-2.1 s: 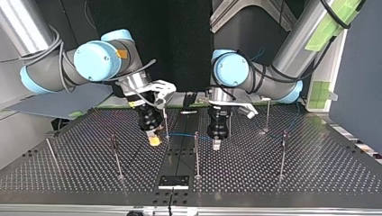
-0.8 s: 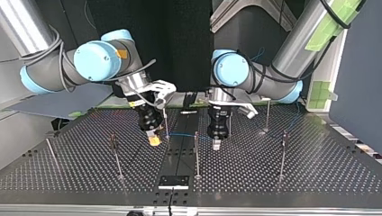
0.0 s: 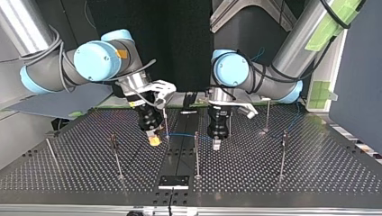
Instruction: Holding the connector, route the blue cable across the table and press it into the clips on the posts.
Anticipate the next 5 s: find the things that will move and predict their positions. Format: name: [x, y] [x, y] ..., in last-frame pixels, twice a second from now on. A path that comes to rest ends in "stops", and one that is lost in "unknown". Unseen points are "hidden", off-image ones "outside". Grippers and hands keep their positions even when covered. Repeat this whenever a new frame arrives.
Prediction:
blue cable with connector: [210, 138] [210, 138] [210, 139] [210, 140] [210, 143] [210, 147] stops
robot's left gripper: [216, 148] [216, 148] [216, 148] [218, 151] [218, 153] [218, 158] [218, 160] stops

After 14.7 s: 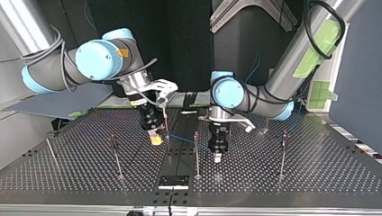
blue cable with connector: [210, 150] [210, 150] [210, 150] [210, 150] [211, 150] [211, 150] [211, 149] [212, 143] [213, 138] [214, 134] [214, 128]
robot's left gripper: [218, 161] [218, 161] [218, 161] [218, 161] [218, 161] [219, 162] [220, 162] [218, 153] [219, 139] [221, 141] [217, 131]
robot's right gripper: [160, 136] [160, 136] [160, 136] [160, 136] [160, 136] [160, 136] [160, 136] [165, 127] [165, 126] [151, 135] [149, 132]

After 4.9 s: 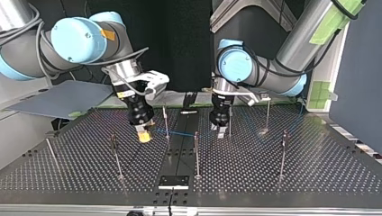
robot's left gripper: [218, 133] [212, 126] [201, 120] [204, 119] [207, 116] [188, 120] [181, 129] [173, 139] [171, 147] stops
robot's right gripper: [149, 132] [142, 134] [135, 136] [134, 137] [132, 137] stops

